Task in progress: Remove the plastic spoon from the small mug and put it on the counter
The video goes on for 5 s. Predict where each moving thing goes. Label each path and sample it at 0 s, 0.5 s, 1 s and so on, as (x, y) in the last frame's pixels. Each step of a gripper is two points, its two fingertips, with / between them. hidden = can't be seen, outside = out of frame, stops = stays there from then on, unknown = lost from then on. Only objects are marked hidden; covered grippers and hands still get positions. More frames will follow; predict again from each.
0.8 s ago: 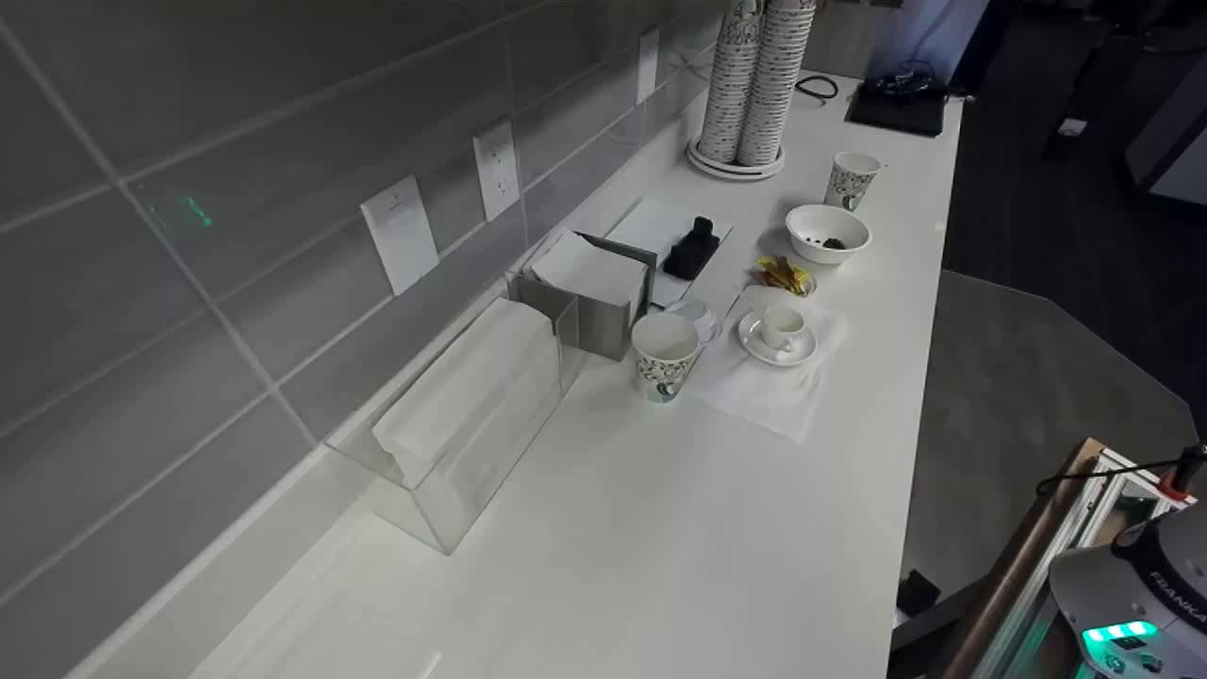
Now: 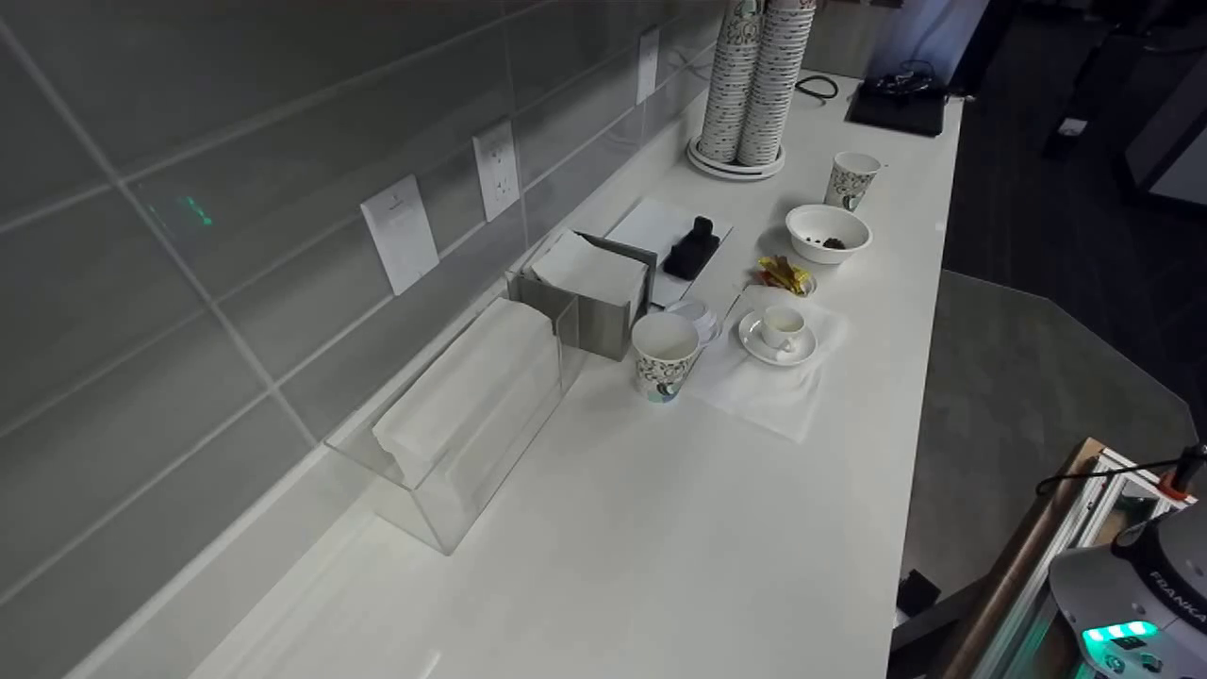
gripper: (1056, 149)/(1052, 159) (1056, 149)/(1052, 159) (1010, 159)/(1014, 179) (880, 195)/(890, 234) (826, 232)/(840, 275) (824, 234)/(838, 277) (790, 246)/(798, 287) (759, 271)/(761, 310) (746, 290)/(745, 317) (743, 297)/(742, 308) (743, 295)/(742, 300)

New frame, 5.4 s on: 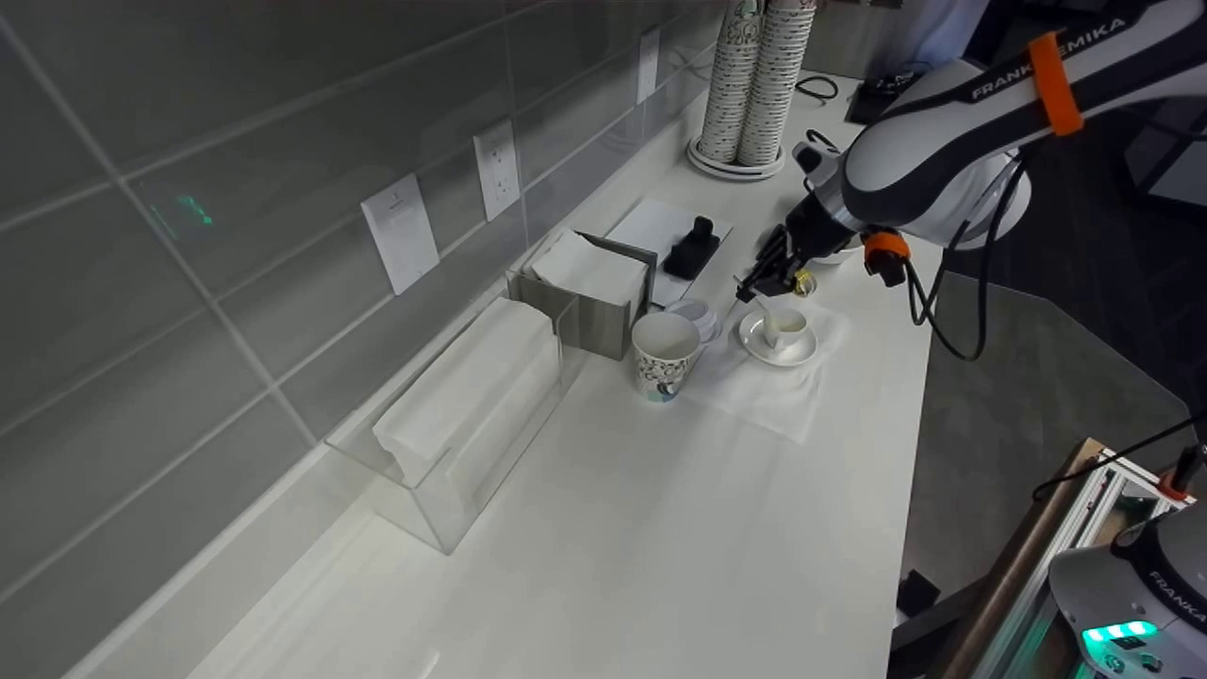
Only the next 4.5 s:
white plastic spoon: (768, 319) (773, 298) (778, 276) (791, 270) (805, 266) (789, 276) (769, 288) (752, 299) stops
gripper: (743, 293)/(742, 298) (743, 276)/(742, 281) (752, 245)/(752, 251) (780, 231)/(779, 236) (790, 236)/(789, 240) (778, 256)/(776, 260) (772, 267)/(769, 271) (777, 254)/(766, 269) (811, 232)/(801, 264) (866, 217)/(861, 253)

